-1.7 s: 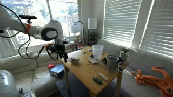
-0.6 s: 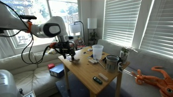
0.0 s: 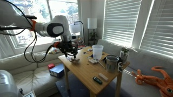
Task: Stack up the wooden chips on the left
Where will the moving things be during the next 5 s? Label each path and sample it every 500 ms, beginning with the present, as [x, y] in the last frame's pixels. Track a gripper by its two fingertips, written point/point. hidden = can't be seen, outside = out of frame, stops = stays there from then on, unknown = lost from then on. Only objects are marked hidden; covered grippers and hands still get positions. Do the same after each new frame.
gripper: [75, 58]/[67, 57] [75, 58]/[67, 57] [77, 59]/[69, 57] [77, 60]/[70, 58] [78, 59]/[71, 57] [79, 60]/[71, 57] [79, 60]/[71, 58] [79, 60]/[72, 58] [79, 60]/[72, 58] [79, 58]/[72, 57] [77, 57]/[69, 57]

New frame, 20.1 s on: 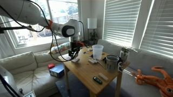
gripper: [77, 56]/[73, 59] [78, 57]/[73, 61] [78, 58]/[73, 61] [78, 58]/[74, 61] [78, 58]/[74, 61] [79, 58]/[74, 62] [79, 58]/[74, 62] [79, 58]/[74, 62] [79, 59]/[74, 63] stops

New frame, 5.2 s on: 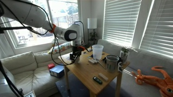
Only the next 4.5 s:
wooden block: [76, 58] [74, 57] [73, 56] [71, 57] [71, 57] [72, 58] [73, 58] [74, 58] stops
wooden block: [76, 59] [75, 58] [73, 57] [71, 58] [71, 58] [72, 59] [73, 59] [74, 59] stops
wooden block: [77, 60] [75, 59] [73, 58] [72, 59] [71, 60] [72, 60] [73, 60] [74, 60] stops
gripper: [78, 60]/[74, 63] [78, 58]/[71, 60] [76, 59]/[68, 59] [75, 60]/[68, 59] [75, 61]/[68, 59] [76, 62]/[70, 60] [77, 62]/[70, 59] [78, 61]/[71, 59] stops

